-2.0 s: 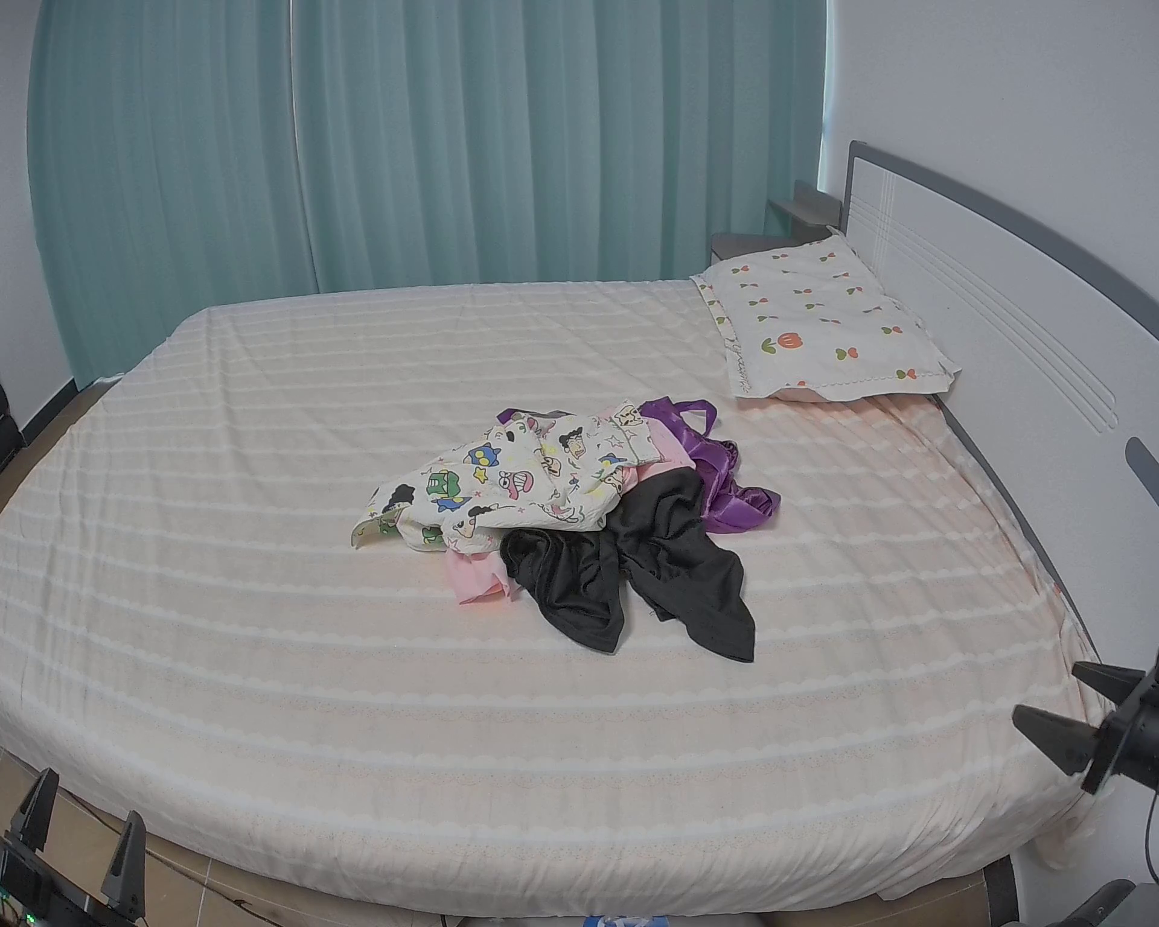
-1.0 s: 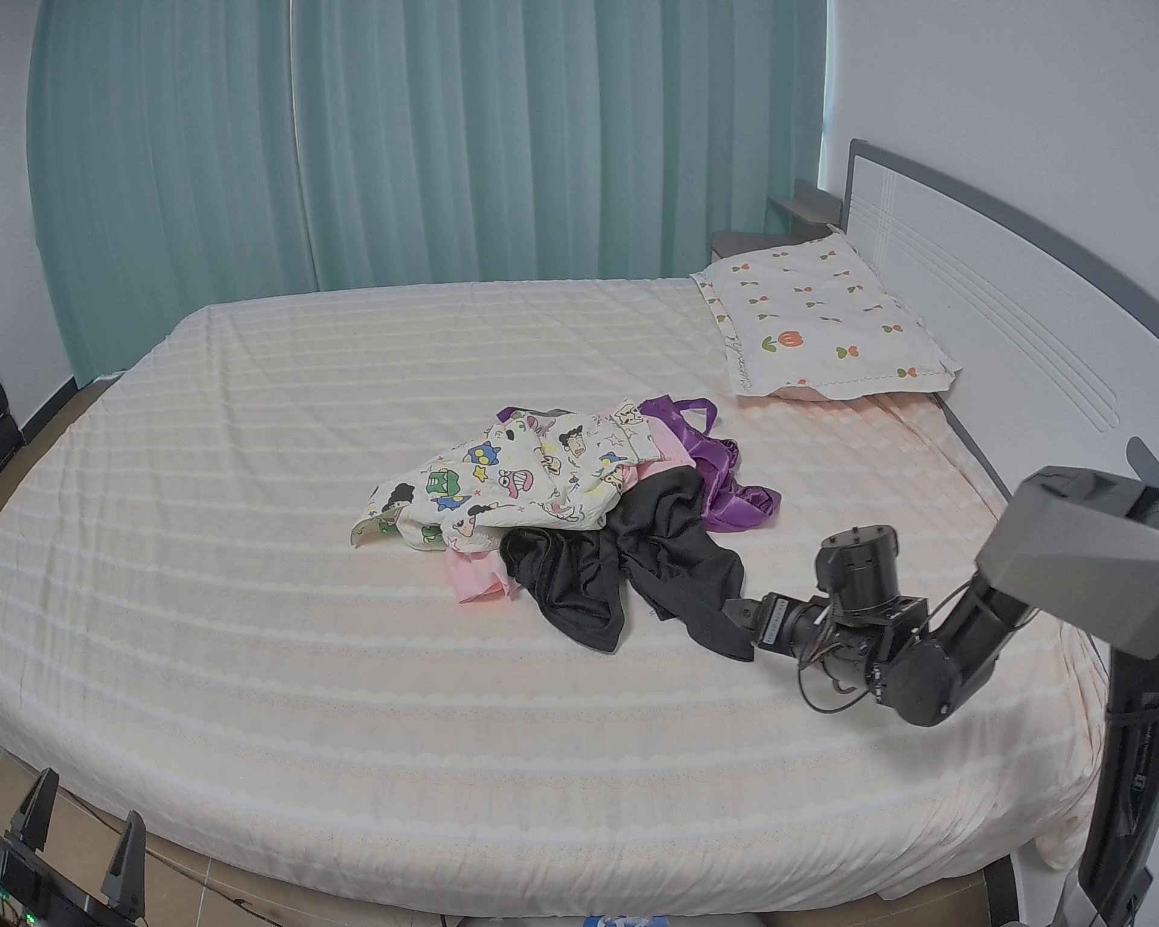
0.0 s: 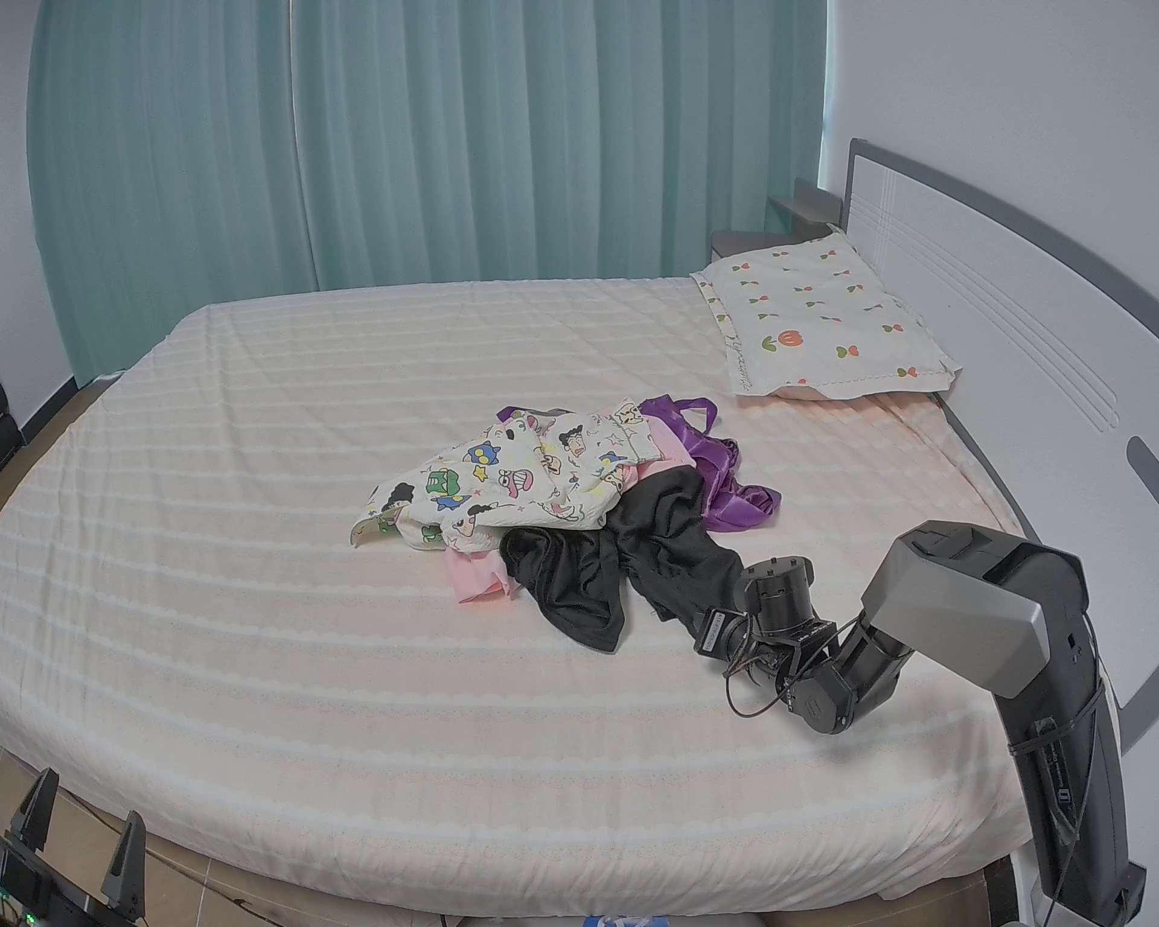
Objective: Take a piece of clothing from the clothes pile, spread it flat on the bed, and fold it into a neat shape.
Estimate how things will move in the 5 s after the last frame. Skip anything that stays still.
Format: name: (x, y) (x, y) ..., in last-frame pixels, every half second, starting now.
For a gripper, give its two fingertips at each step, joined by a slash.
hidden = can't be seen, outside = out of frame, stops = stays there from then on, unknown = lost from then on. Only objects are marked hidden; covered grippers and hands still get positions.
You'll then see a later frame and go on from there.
robot's left gripper: (54, 772)/(135, 814) (54, 772)/(135, 814) (56, 771)/(141, 819) (57, 770)/(143, 821) (50, 766)/(133, 812) outside/(48, 676) (181, 631)/(266, 654) (355, 629)/(451, 627) (468, 610)/(555, 601) (522, 611)/(602, 598) (548, 627)/(627, 617)
robot's right gripper: (708, 616)/(735, 624) (748, 640)/(752, 642) (782, 672)/(785, 674) (782, 667)/(786, 669) (781, 665)/(784, 666) (774, 666)/(778, 667) (771, 668)/(775, 669) (770, 670)/(774, 672) (768, 673)/(772, 674) (757, 677)/(761, 679) (750, 677)/(753, 678)

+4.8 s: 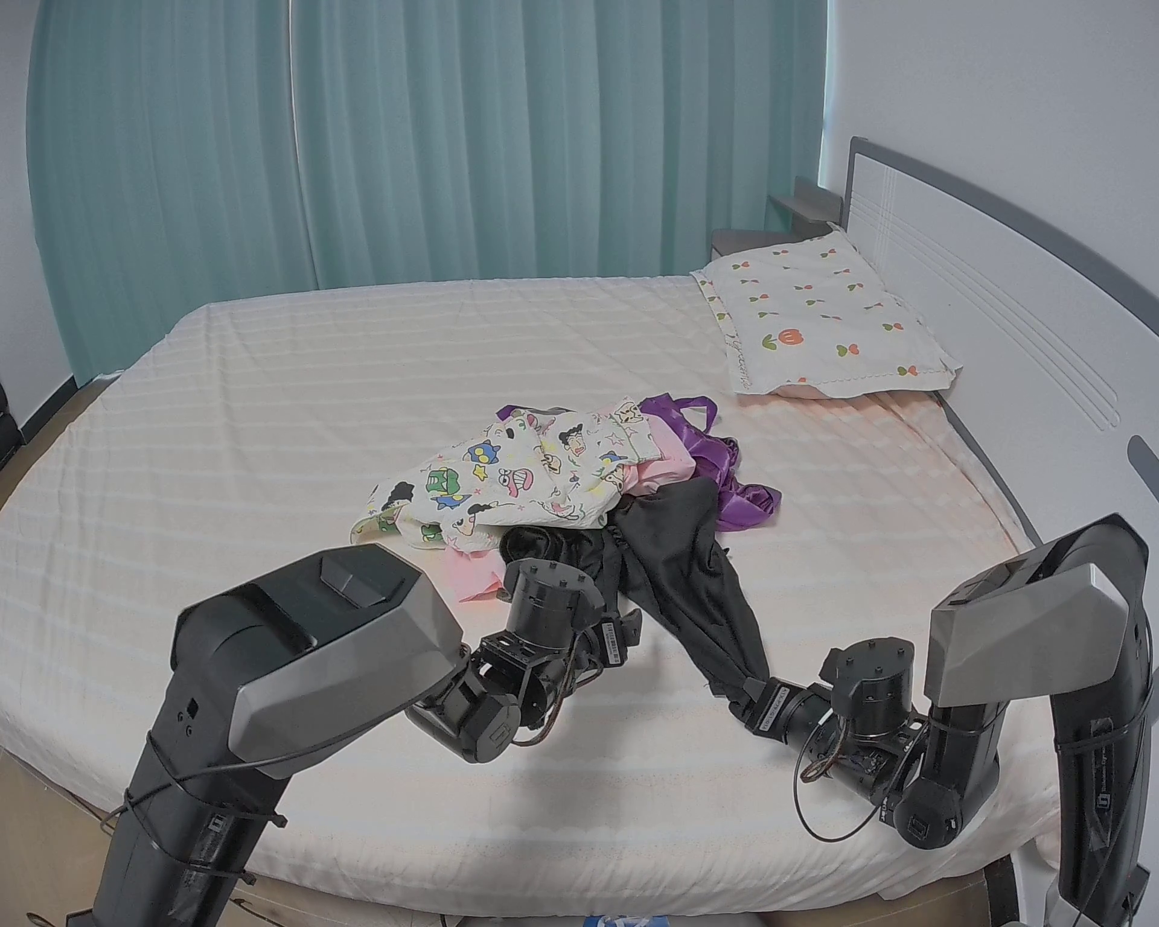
black T-shirt: (646, 579) (646, 579) (645, 574) (645, 561) (619, 565) (608, 596) (598, 626) (604, 621) (608, 607) (617, 607) (637, 614)
robot's left gripper: (551, 623)/(631, 613) (554, 619)/(615, 610) (565, 625)/(569, 624) (522, 544)/(527, 543) (429, 434)/(434, 431) (388, 512)/(393, 510) (383, 556)/(388, 554) (385, 580)/(389, 578) (390, 589)/(394, 587) (381, 584)/(385, 581) (380, 587)/(384, 585)
robot's right gripper: (752, 677)/(756, 679) (749, 677)/(752, 678) (751, 663)/(755, 665) (768, 591)/(772, 593) (826, 447)/(828, 450) (785, 553)/(788, 555) (788, 579)/(791, 581) (790, 591)/(793, 593) stops

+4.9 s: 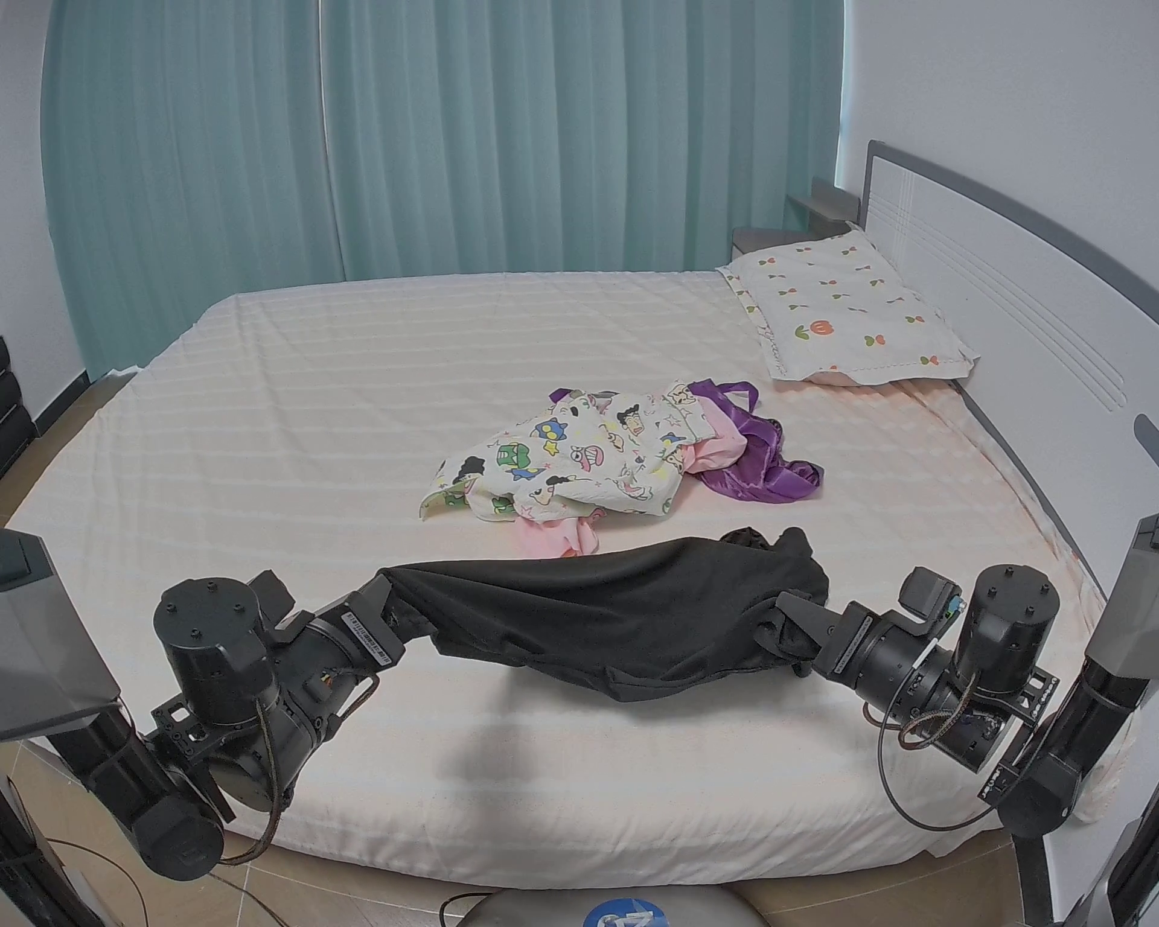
black T-shirt: (634, 612) (647, 614) (651, 608) (656, 607) (666, 609) (666, 616) (662, 621) (661, 620) (661, 616) (675, 600) (726, 542)
robot's left gripper: (380, 586)/(384, 584) (381, 590)/(385, 587) (380, 590)/(384, 588) (364, 580)/(368, 578) (360, 575)/(364, 573) (361, 572)/(365, 569) (355, 567)/(359, 565) (353, 568)/(357, 565) (382, 575)/(386, 572) (365, 532)/(370, 530) (327, 418)/(331, 415)
robot's right gripper: (786, 595)/(790, 596) (787, 594)/(790, 596) (787, 593)/(790, 595) (790, 587)/(793, 589) (783, 580)/(786, 582) (760, 585)/(763, 586) (760, 581)/(763, 582) (763, 580)/(766, 582) (779, 580)/(783, 581) (876, 519)/(877, 520) (1053, 137)/(1051, 144)

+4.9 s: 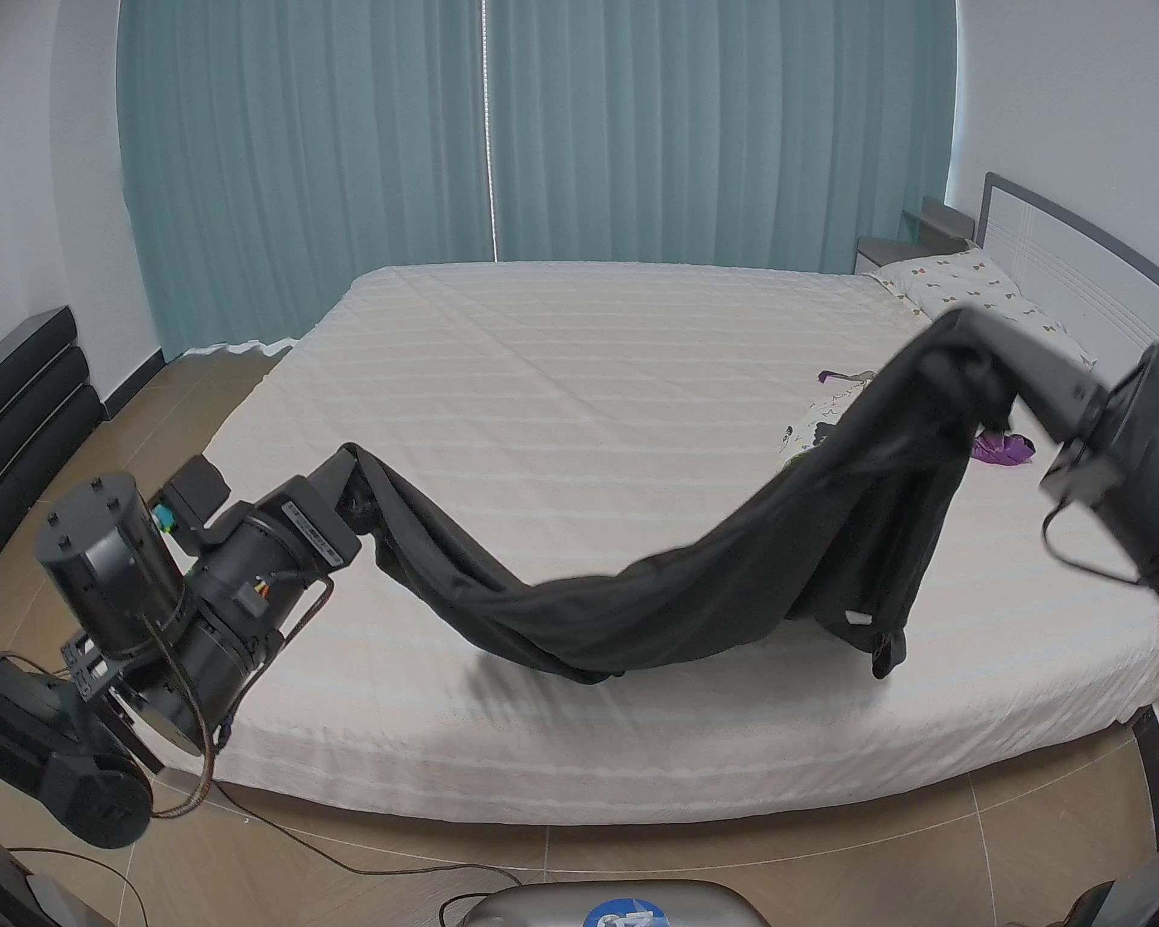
black T-shirt: (733, 552) (697, 503) (684, 549) (681, 607) (673, 671) (662, 724) (661, 725) (659, 726) (659, 715) stops
robot's left gripper: (338, 449)/(343, 446) (301, 350)/(306, 346) (377, 412)/(381, 408) (402, 444)/(406, 441) (426, 482)/(430, 479) (409, 540)/(472, 499) (371, 595)/(442, 554) (352, 679)/(426, 641) (353, 699)/(423, 656) stops
robot's right gripper: (1009, 235)/(1007, 241) (1025, 78)/(1025, 84) (900, 204)/(902, 209) (852, 272)/(854, 276) (812, 359)/(814, 363) (776, 427)/(822, 467) (804, 519)/(858, 556) (833, 592)/(887, 627) (839, 611)/(890, 644) (826, 627)/(879, 656) (842, 642)/(865, 655)

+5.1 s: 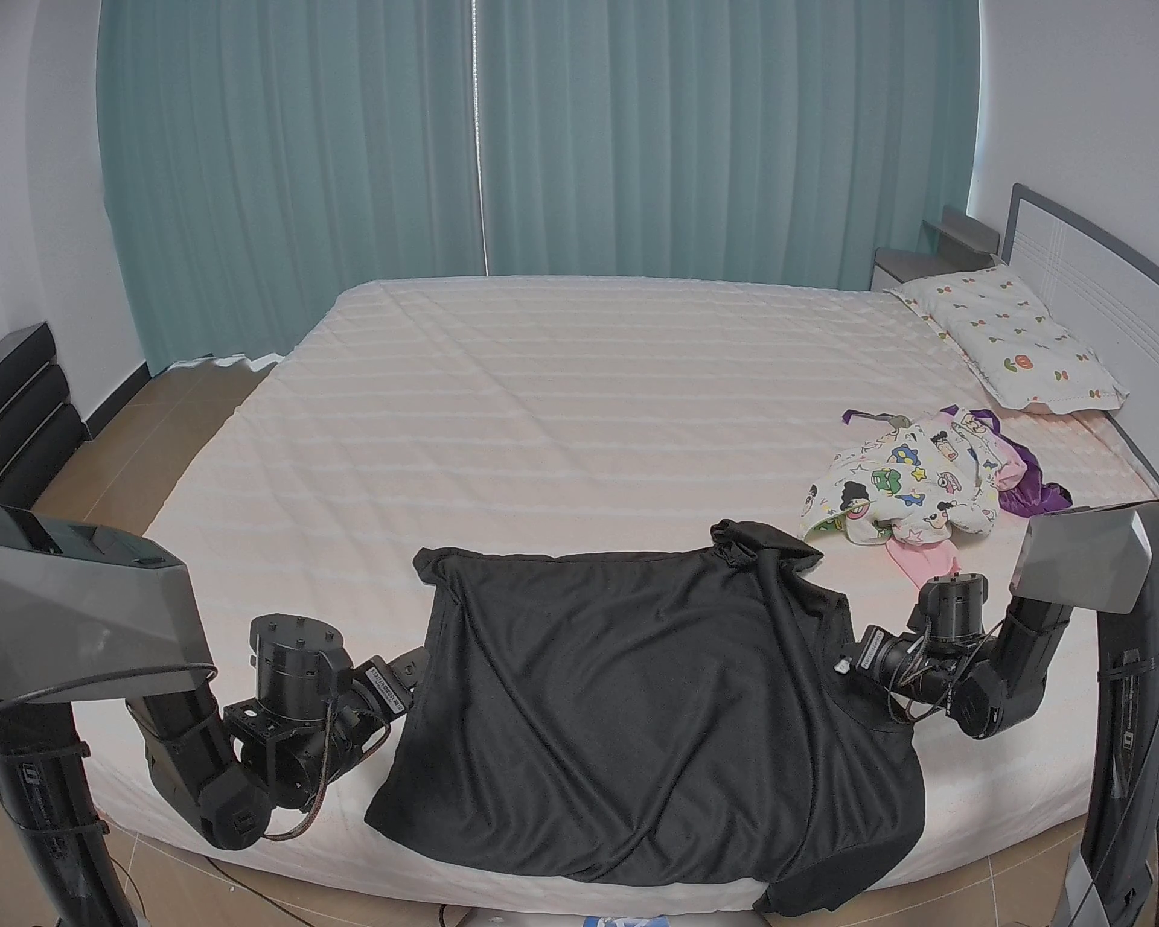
black T-shirt: (659, 715) (674, 708) (691, 688) (690, 690) (690, 690) (688, 689) (677, 684) (648, 675) (646, 677) (646, 677) (648, 655)
robot's left gripper: (352, 696)/(421, 652) (345, 693)/(412, 648) (344, 702)/(411, 658) (376, 729)/(440, 687) (402, 748)/(470, 711) (428, 746)/(435, 743) (347, 698)/(350, 696) (301, 683)/(304, 681) (311, 706)/(333, 692) (304, 712)/(365, 672) (308, 718)/(370, 679)
robot's right gripper: (856, 643)/(862, 647) (912, 574)/(915, 577) (923, 550)/(941, 569) (925, 544)/(966, 584) (917, 549)/(959, 589) (915, 552)/(957, 591) (915, 552)/(957, 591) (913, 557)/(955, 596) (905, 565)/(948, 603) (902, 566)/(946, 604) (883, 597)/(929, 632)

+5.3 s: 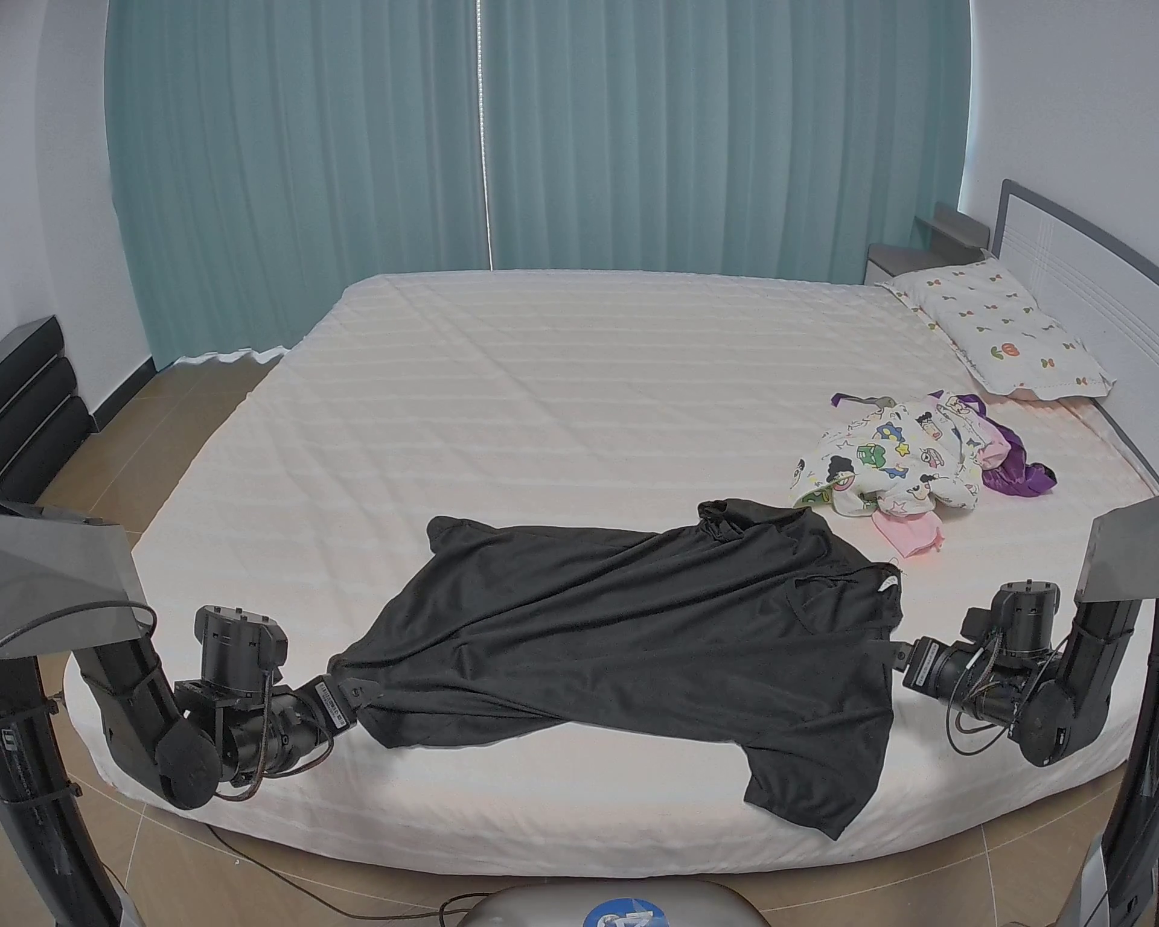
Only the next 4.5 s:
black T-shirt: (648, 639) (646, 632) (646, 632) (646, 633) (647, 636) (648, 646) (648, 653) stops
robot's left gripper: (316, 729)/(380, 693) (356, 729)/(418, 689) (385, 738)/(432, 711) (378, 714)/(381, 711) (345, 708)/(348, 706) (331, 727)/(335, 725) (342, 778)/(347, 778) (314, 763)/(394, 753) (284, 693)/(357, 669) (284, 684)/(357, 658)
robot's right gripper: (869, 647)/(920, 669) (852, 681)/(905, 699) (844, 691)/(899, 708) (829, 712)/(885, 725) (854, 739)/(859, 740) (901, 757)/(904, 756) (922, 741)/(925, 741) (891, 716)/(953, 716) (875, 634)/(932, 659) (867, 639)/(925, 664)

